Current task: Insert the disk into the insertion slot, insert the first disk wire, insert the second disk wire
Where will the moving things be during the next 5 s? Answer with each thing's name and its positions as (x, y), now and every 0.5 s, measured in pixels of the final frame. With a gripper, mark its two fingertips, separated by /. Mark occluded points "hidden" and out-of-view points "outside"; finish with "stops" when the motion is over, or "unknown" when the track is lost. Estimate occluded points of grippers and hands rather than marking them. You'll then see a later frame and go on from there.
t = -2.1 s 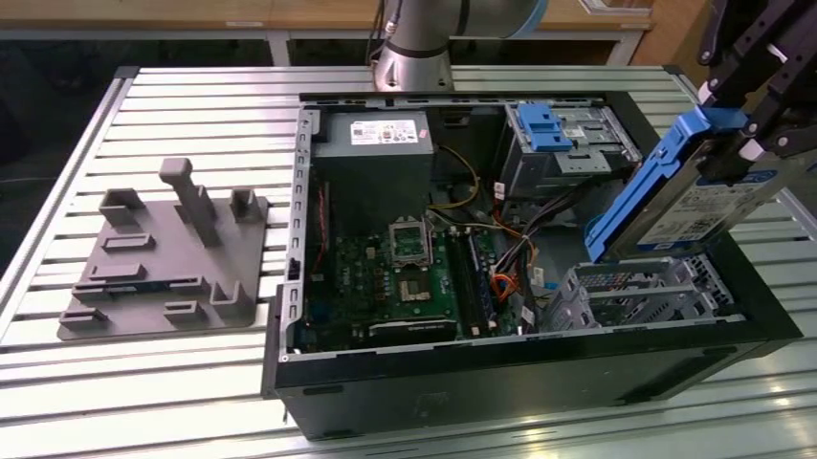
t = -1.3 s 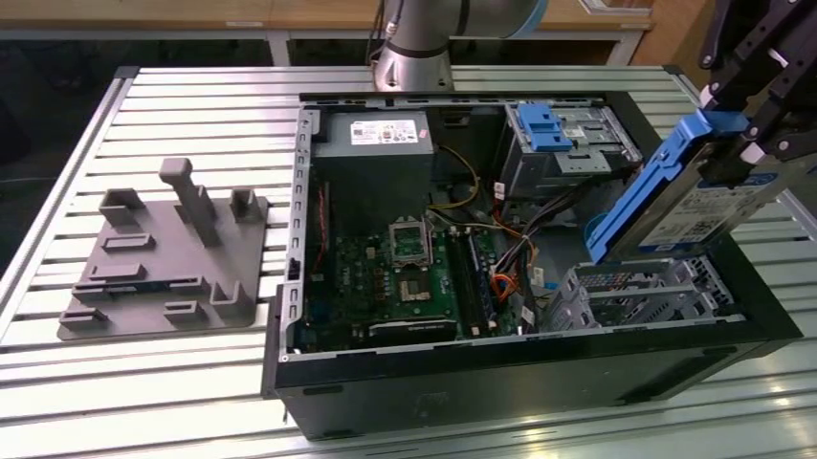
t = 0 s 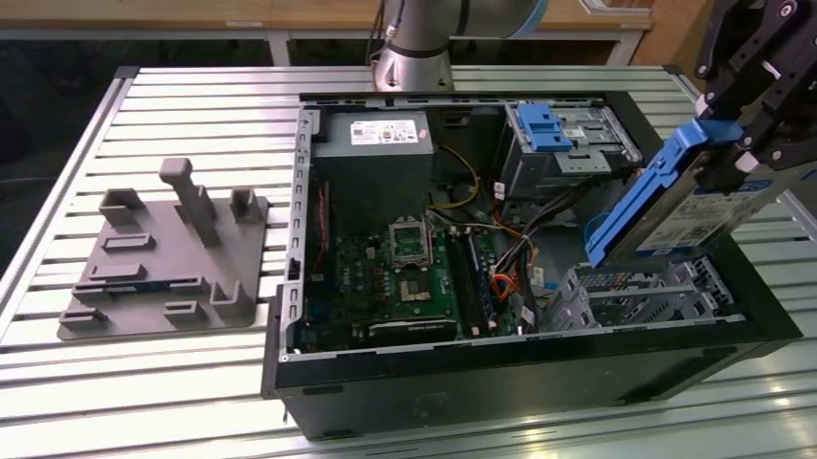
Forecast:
hard disk in blue caddy: (697, 201) (696, 203) (695, 205) (693, 207) (693, 209) (692, 211) (690, 214) (689, 215) stops
gripper: (684, 153)/(704, 182) (683, 155)/(702, 184) (681, 157)/(701, 186) (680, 160)/(699, 189) (680, 163)/(699, 191) (678, 165)/(697, 194) (676, 168)/(695, 197) (675, 171)/(693, 199) (674, 173)/(692, 201) stops

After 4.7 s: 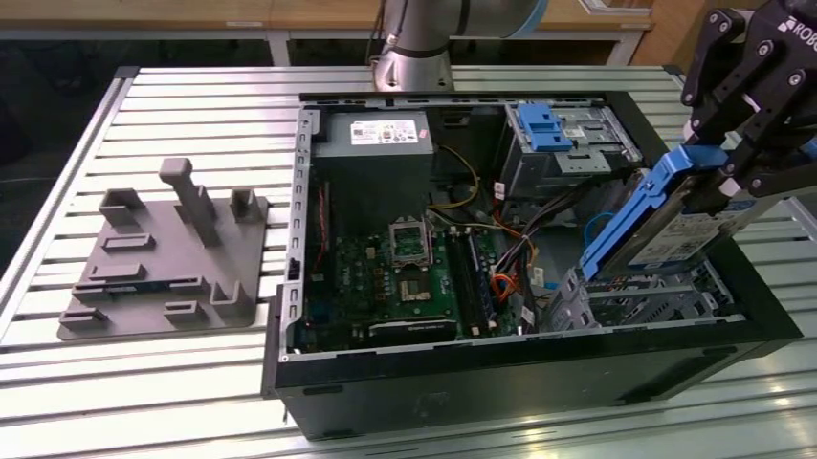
hard disk in blue caddy: (687, 219) (687, 221) (686, 223) (685, 225) (682, 228) (680, 230) (677, 233) (675, 236) (672, 239) (669, 243) (665, 248)
gripper: (673, 176)/(691, 204) (673, 178)/(691, 207) (673, 181)/(691, 210) (671, 184)/(689, 213) (669, 187)/(687, 216) (667, 190)/(685, 219) (665, 194)/(682, 222) (662, 198)/(679, 227) (658, 203)/(675, 232) (654, 210)/(670, 239) (650, 218)/(666, 246)

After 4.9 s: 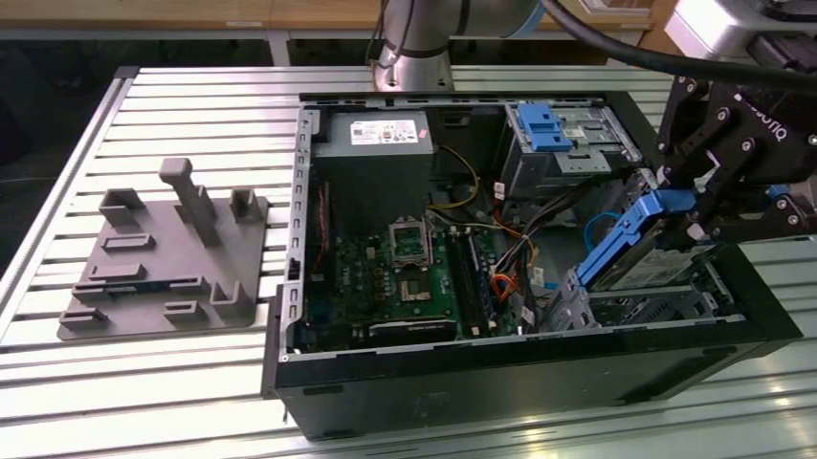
hard disk in blue caddy: (665, 247) (662, 251) (640, 274) (605, 311) stops
gripper: (651, 216)/(666, 245) (648, 222)/(663, 250) (645, 218)/(666, 257) (644, 216)/(667, 258) (644, 216)/(667, 259) (644, 216)/(667, 259) (644, 216)/(667, 258) (639, 206)/(662, 247) (629, 188)/(650, 226) (624, 179)/(644, 214) (627, 185)/(650, 218)

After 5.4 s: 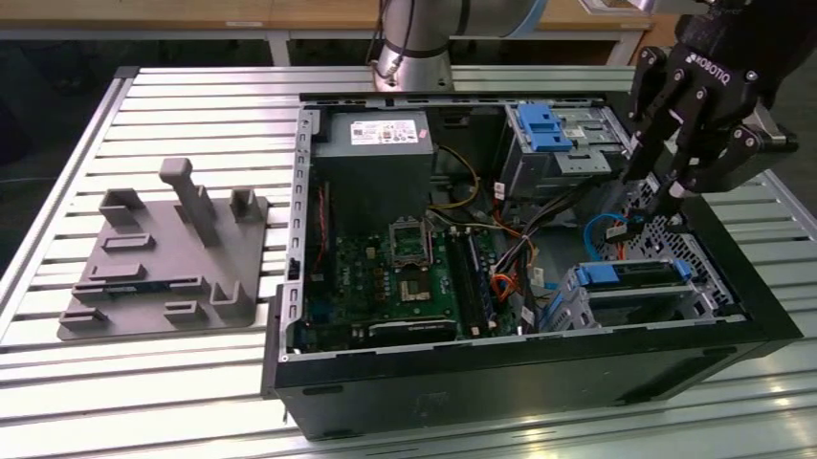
gripper: (629, 182)/(653, 213) (636, 174)/(660, 204) (649, 174)/(674, 203) (654, 181)/(680, 209) (655, 184)/(678, 212) (654, 183)/(676, 209) (652, 178)/(674, 203) (652, 183)/(675, 207) (653, 188)/(675, 212) (646, 188)/(668, 211) (641, 186)/(661, 209)

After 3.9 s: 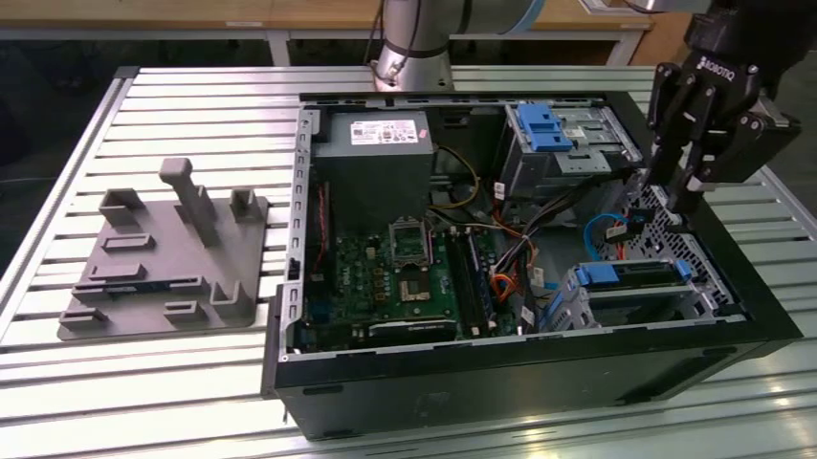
gripper: (653, 187)/(676, 212) (647, 188)/(669, 211) (641, 186)/(662, 209) (636, 187)/(657, 209) (633, 192)/(653, 213) (634, 197)/(654, 218) (634, 201)/(655, 222) (633, 202)/(653, 221) (635, 205)/(657, 222) (633, 209)/(655, 226) (633, 208)/(650, 221)

